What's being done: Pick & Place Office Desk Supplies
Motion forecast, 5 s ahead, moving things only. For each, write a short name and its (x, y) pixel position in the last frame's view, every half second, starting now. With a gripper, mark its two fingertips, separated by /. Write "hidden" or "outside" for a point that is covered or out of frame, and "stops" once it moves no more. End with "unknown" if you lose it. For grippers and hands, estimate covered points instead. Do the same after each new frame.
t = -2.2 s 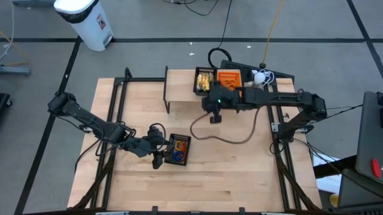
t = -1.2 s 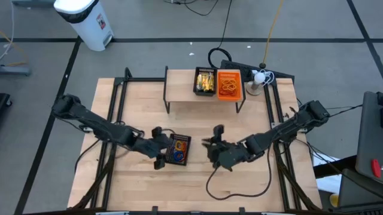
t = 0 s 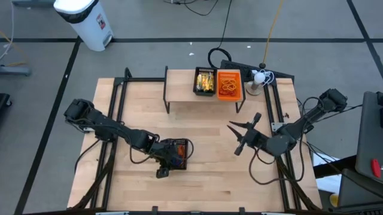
black basket with colorful rings: (177, 154) (177, 154) (177, 154) (175, 155) (175, 151) (176, 138) (176, 122) (176, 106) (176, 95) (177, 86) (178, 83)
robot's left gripper: (174, 161)/(173, 170) (173, 164)/(172, 173) (173, 163)/(172, 172) (171, 166)/(171, 174) (174, 167)/(174, 167) (179, 161)/(179, 161) (177, 138)/(177, 138) (178, 123)/(178, 123) (178, 111)/(178, 111) (179, 102)/(179, 102) (179, 96)/(179, 96)

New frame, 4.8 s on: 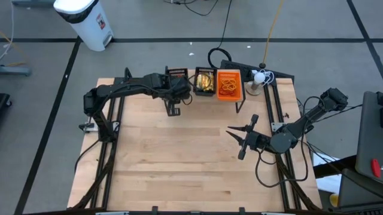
robot's left gripper: (179, 99)/(179, 99) (180, 97)/(180, 97) (182, 97)/(182, 97) (182, 96)/(182, 97) (182, 95)/(182, 98) (182, 94)/(182, 99) (181, 91)/(182, 100) (182, 88)/(183, 99) (190, 112)/(189, 126) (168, 139)/(169, 152) (178, 154)/(178, 166)
robot's right gripper: (227, 131)/(228, 127) (227, 131)/(228, 127) (227, 131)/(228, 128) (227, 131)/(228, 128) (227, 131)/(228, 128) (227, 131)/(228, 128) (227, 131)/(228, 128) (227, 131)/(228, 128) (226, 134)/(227, 131) (231, 146)/(231, 142) (232, 144)/(232, 142)

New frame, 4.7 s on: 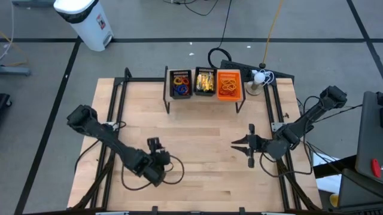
robot's left gripper: (165, 146)/(167, 158) (182, 155)/(181, 166) (178, 147)/(177, 157) (166, 142)/(164, 151) (163, 141)/(159, 150) (150, 150)/(140, 158) (150, 138)/(141, 146) (150, 129)/(142, 137) (148, 118)/(141, 126) stops
robot's right gripper: (231, 147)/(232, 144) (235, 141)/(235, 139) (234, 144)/(234, 141) (234, 144)/(234, 141) (233, 143)/(233, 140) (234, 142)/(234, 139) (237, 143)/(237, 140) stops

